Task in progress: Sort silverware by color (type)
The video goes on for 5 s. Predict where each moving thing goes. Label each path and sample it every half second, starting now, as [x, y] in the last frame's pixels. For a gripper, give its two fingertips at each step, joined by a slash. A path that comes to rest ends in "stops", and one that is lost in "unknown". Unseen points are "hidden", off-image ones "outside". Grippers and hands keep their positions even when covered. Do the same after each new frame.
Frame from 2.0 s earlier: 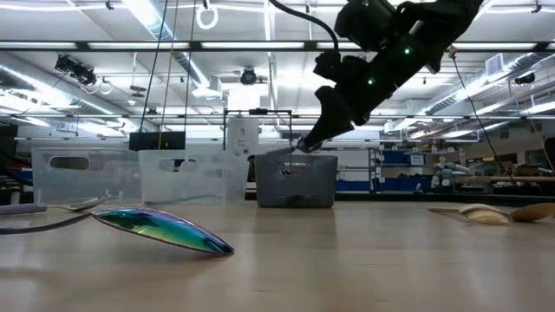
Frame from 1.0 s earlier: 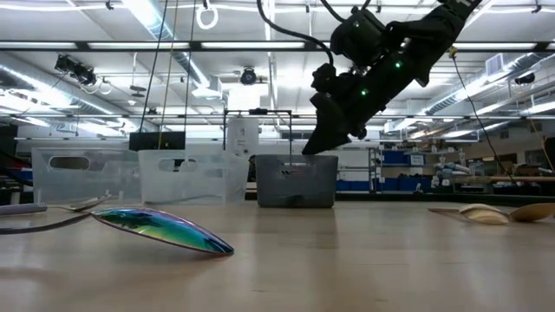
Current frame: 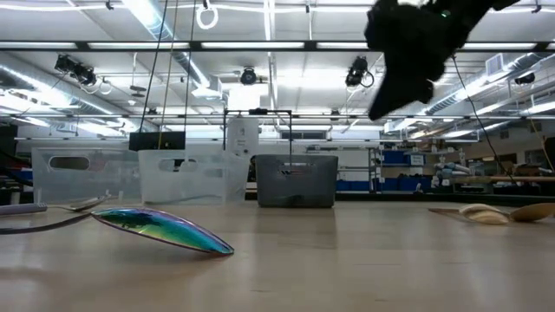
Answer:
gold spoon: [513, 211] [513, 211] [513, 211] [509, 210] [487, 202] [467, 189] [394, 141] [324, 102] [324, 109] [325, 115] [326, 120]
gold spoon: [475, 213] [475, 213] [475, 213] [472, 213] [455, 212] [442, 211] stops
robot's left gripper: outside outside outside outside outside outside [240, 19]/[230, 11] [274, 46]/[277, 37] [274, 31]/[273, 28] [277, 67]/[268, 88] [308, 75]/[295, 99]
robot's right gripper: [369, 116]/[371, 120] [456, 173]/[463, 173] [489, 205]/[494, 202] [496, 223]/[499, 221] [494, 222]/[495, 222] [473, 194]/[473, 194] [372, 139]/[373, 140] [317, 101]/[317, 102] [318, 97]/[318, 98] [322, 119]/[323, 121] [323, 128]/[323, 129]

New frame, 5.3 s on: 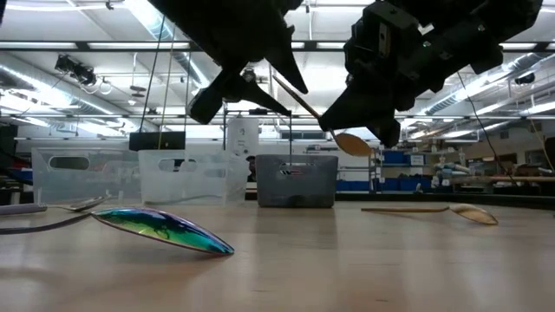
gold spoon: [326, 122] [326, 124] [323, 127] [297, 112] [218, 84] [165, 83] [142, 98] hidden hidden hidden hidden
robot's left gripper: [304, 90]/[288, 112] [299, 99]/[292, 108] [295, 106]/[292, 109] [253, 117]/[250, 120] [180, 86]/[179, 87] [136, 96]/[136, 97] [116, 111]/[116, 112] [101, 135]/[102, 136] [102, 153]/[104, 154] [96, 163]/[98, 164] [94, 161]/[102, 164]
robot's right gripper: [321, 124]/[322, 126] [321, 124]/[321, 126] [318, 117]/[319, 124] [335, 77]/[335, 94] [334, 91]/[336, 104] [326, 85]/[328, 97] [325, 86]/[327, 98] [325, 83]/[326, 95] stops

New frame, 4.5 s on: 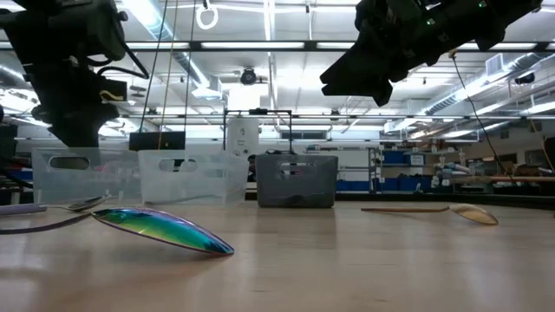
silver spoon with gray handle: [45, 207] [45, 207] [45, 207] [45, 207] [45, 207] [45, 207] [45, 207] [51, 207] [63, 191] [120, 162] [186, 109]
robot's left gripper: [96, 163]/[98, 164] [94, 161]/[102, 164] [136, 120]/[136, 119] [97, 128]/[91, 118] [45, 185]/[42, 185] [46, 195]/[52, 198] [54, 210]/[60, 215] [67, 213]/[67, 213] [97, 188]/[97, 188] [151, 160]/[151, 160] [220, 98]/[220, 98]
robot's right gripper: [321, 80]/[323, 92] [322, 80]/[323, 92] [322, 79]/[323, 92] [322, 79]/[323, 92] [316, 103]/[319, 113] [314, 100]/[316, 110] [313, 98]/[316, 109] [312, 97]/[315, 107] [312, 97]/[315, 107] [312, 89]/[312, 100] [315, 80]/[311, 93]

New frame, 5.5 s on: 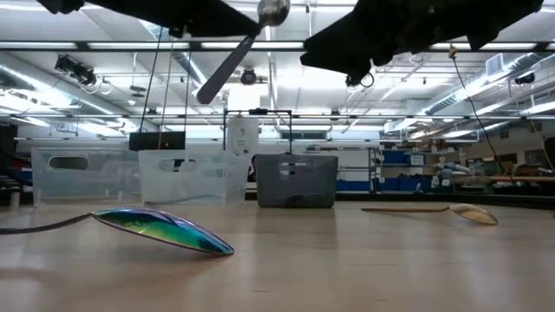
silver spoon with gray handle: [245, 46] [265, 7] [284, 3] [296, 3] [299, 7] [300, 29] [302, 74] [297, 114] [292, 147] [292, 160] hidden
robot's left gripper: [258, 29]/[258, 29] outside outside outside outside [288, 13]/[295, 8] [266, 49]/[273, 47] [251, 82]/[258, 77] [209, 121]/[210, 113] [141, 144]/[134, 133] [147, 145]/[140, 135]
robot's right gripper: [305, 47]/[302, 61] [295, 7]/[294, 21] outside/[291, 7] [290, 3]/[290, 11] [289, 14]/[288, 17] [289, 50]/[289, 52] [297, 96]/[298, 97] [305, 126]/[306, 127] [299, 165]/[302, 166] [302, 172]/[306, 174] [294, 160]/[300, 165]

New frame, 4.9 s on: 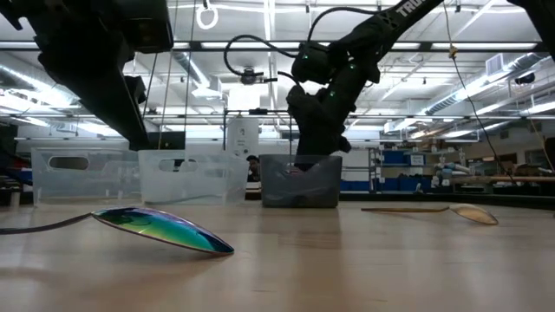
iridescent spoon with green handle: hidden hidden hidden hidden hidden hidden hidden [536, 190] [501, 150] [423, 129] [380, 122]
robot's left gripper: [145, 144]/[138, 134] [168, 143]/[161, 138] [209, 130]/[207, 127] [220, 130]/[220, 127] [230, 125]/[230, 123] [230, 125]/[230, 123] [233, 122]/[233, 120] [249, 100]/[247, 97] [219, 62]/[199, 64] [216, 60]/[202, 63] [224, 61]/[217, 68]
robot's right gripper: [297, 165]/[303, 169] [314, 115]/[320, 120] [376, 106]/[380, 113] [519, 162]/[523, 164] outside outside outside outside [510, 166]/[510, 167] [405, 137]/[405, 138] [345, 111]/[345, 112]

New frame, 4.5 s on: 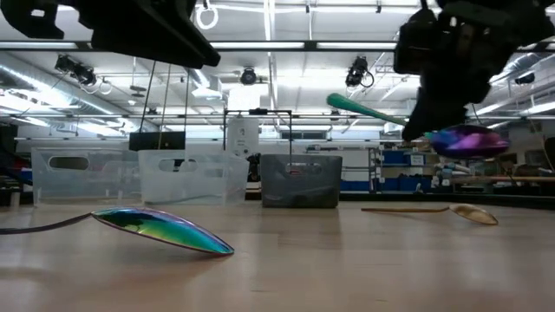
iridescent spoon with green handle: [423, 129] [380, 122] [338, 116] [295, 109] [297, 92] [299, 77] [297, 70] [284, 70] [268, 78] [254, 90] [237, 101]
robot's left gripper: [216, 60]/[202, 63] [224, 61]/[217, 68] [233, 64]/[219, 87] [248, 82]/[234, 113] [265, 69]/[250, 101] [276, 69]/[264, 95] [274, 75]/[273, 77] [269, 77]/[269, 79] [241, 93]/[240, 94] [236, 119]/[236, 120] [228, 117]/[228, 117]
robot's right gripper: [405, 137]/[405, 138] [345, 111]/[345, 112] [299, 112]/[298, 114] [280, 112]/[280, 113] [278, 104]/[278, 106] [278, 76]/[277, 78] [277, 65]/[275, 73] [277, 45]/[271, 72] [309, 46]/[304, 72] [311, 58]/[307, 79] [309, 71]/[310, 89]

